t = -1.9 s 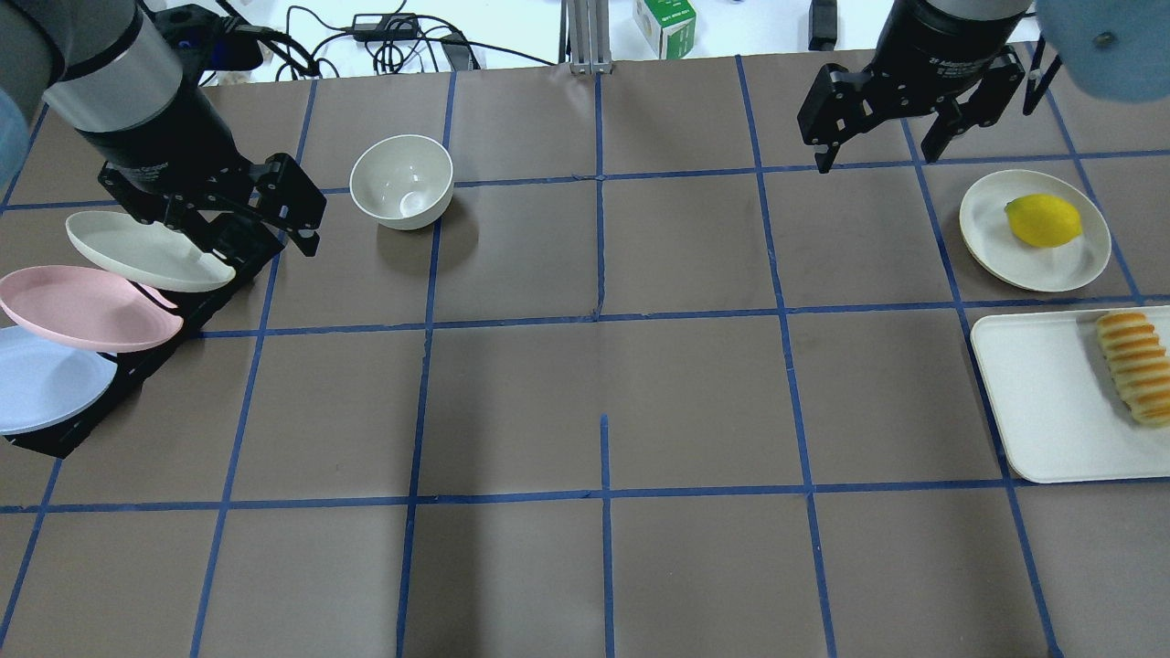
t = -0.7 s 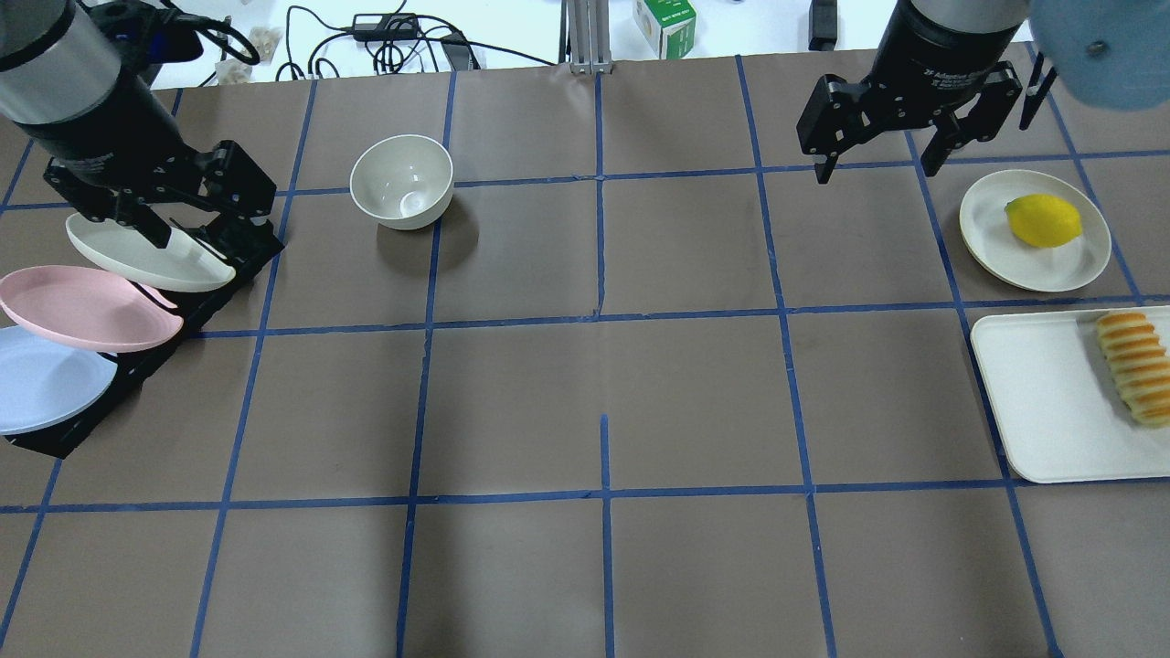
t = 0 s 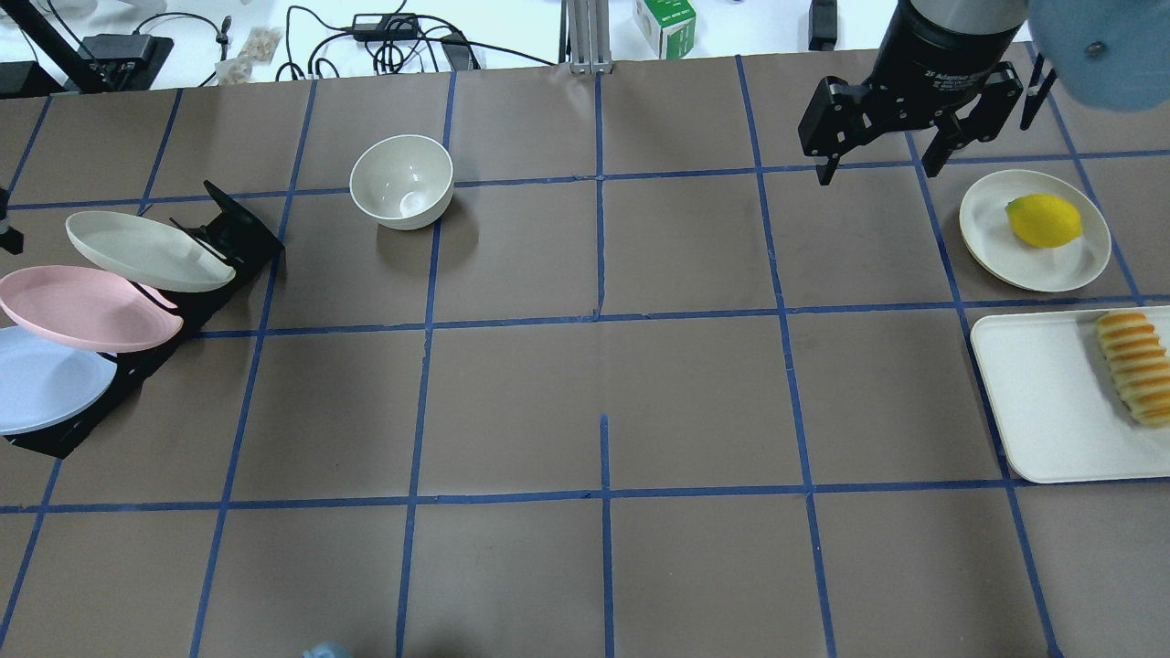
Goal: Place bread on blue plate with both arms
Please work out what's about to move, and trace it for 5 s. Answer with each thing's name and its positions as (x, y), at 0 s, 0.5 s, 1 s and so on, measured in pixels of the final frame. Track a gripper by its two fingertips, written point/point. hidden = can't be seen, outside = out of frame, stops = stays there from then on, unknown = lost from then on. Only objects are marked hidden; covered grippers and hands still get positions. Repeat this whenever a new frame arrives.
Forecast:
blue plate: (26, 380) (26, 380) (26, 380) (26, 380) (26, 380) (26, 380) (26, 380) (21, 382) (7, 384) (1, 387) (0, 392)
robot's left gripper: outside/(19, 250) outside outside outside outside outside outside outside outside outside outside
robot's right gripper: (823, 178)/(921, 171) (825, 178)/(923, 172) (826, 179)/(924, 172) (854, 189)/(951, 181) (998, 229)/(1090, 218) (1096, 288)/outside (1139, 337)/outside (1140, 353)/outside (1120, 358)/outside (1107, 352)/outside (1100, 345)/(1164, 342)

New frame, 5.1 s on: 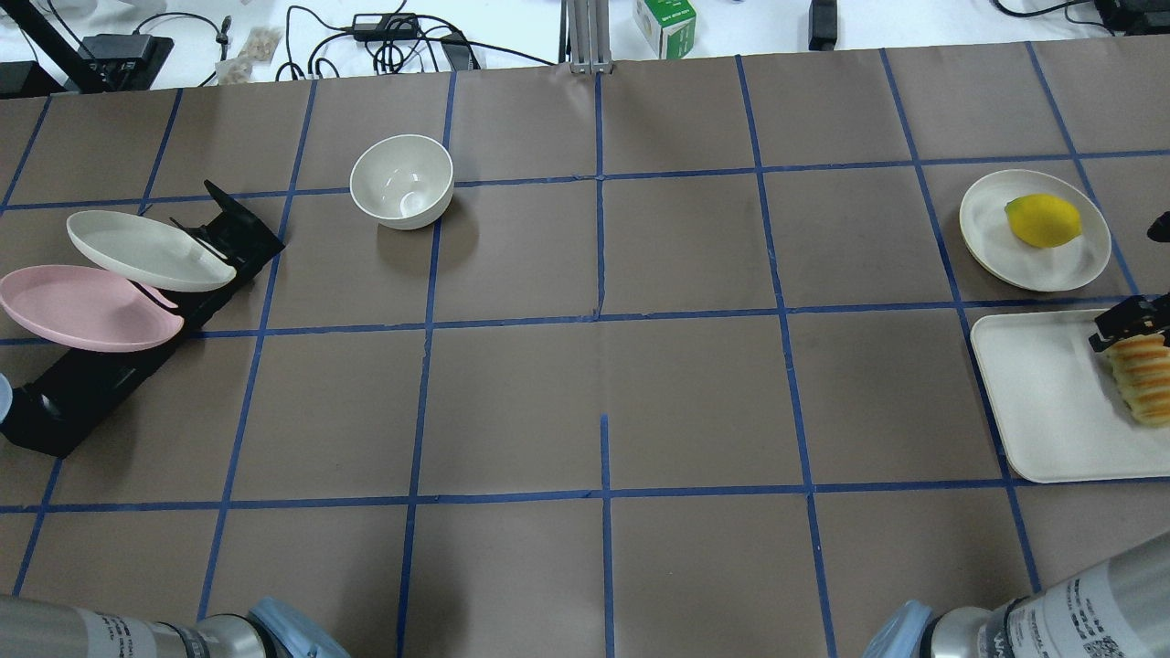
blue plate: (0, 393) (21, 351) (145, 234) (337, 187) (489, 202) (541, 241) (592, 280) (608, 299) stops
ridged golden bread: (1141, 369) (1139, 374) (1139, 372) (1148, 358) (1146, 335) (1065, 307) (983, 278) (886, 265) (767, 265) (680, 279) (643, 289)
robot's left gripper: outside outside (44, 241)/(44, 241) (256, 202)/(256, 202) (426, 229)/(426, 229) (511, 277)/(511, 277) (539, 309)/(539, 309) (533, 320)/(543, 316) (457, 280)/(516, 251) (325, 217)/(398, 194) (247, 204)/(336, 185)
robot's right gripper: (1099, 345)/(1163, 343) (1094, 355)/(1151, 354) (1110, 353)/(1137, 352) (1120, 338)/(1144, 337) (1134, 312)/(1155, 311) (1054, 266)/(1075, 265) (966, 243)/(988, 244) (871, 237)/(891, 239) (754, 234)/(775, 237) (661, 253)/(680, 258) (632, 262)/(653, 268)

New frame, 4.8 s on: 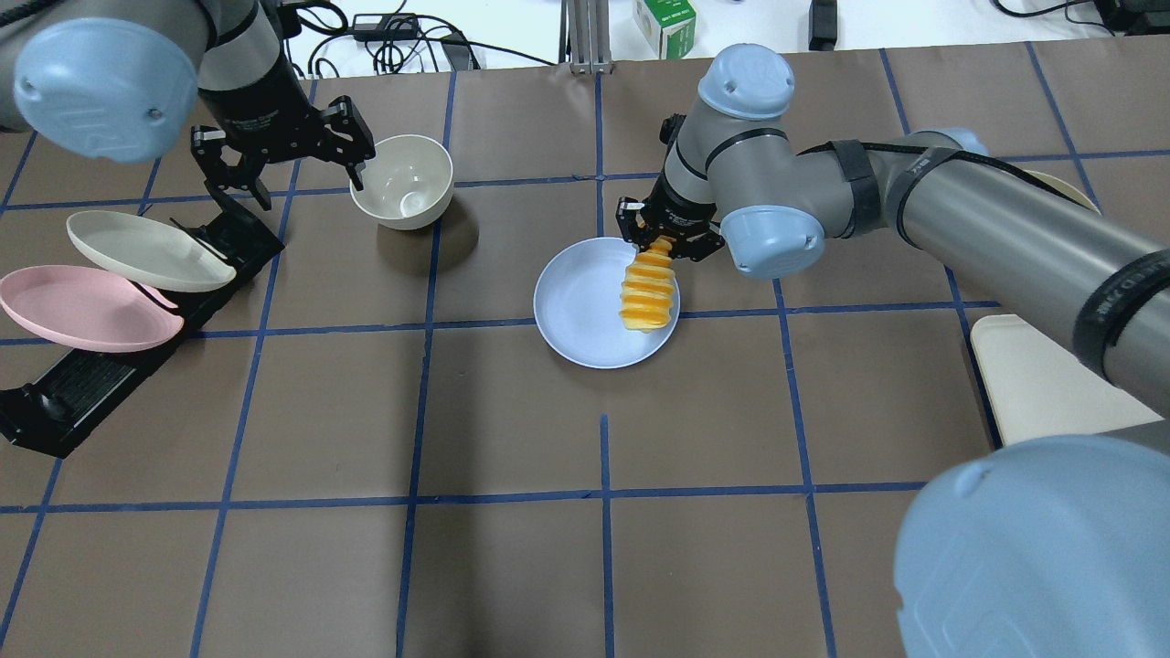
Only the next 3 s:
ridged golden bread: (647, 285) (637, 295) (627, 303) stops
robot's left gripper: (273, 206)/(356, 187) (228, 209)/(323, 189) (237, 230)/(333, 214) (236, 246)/(329, 242) stops
robot's right gripper: (640, 258)/(662, 264) (620, 269)/(646, 277) (610, 276)/(647, 286) (601, 243)/(662, 260) (696, 190)/(769, 198) (767, 141)/(857, 140) (788, 163)/(882, 157)

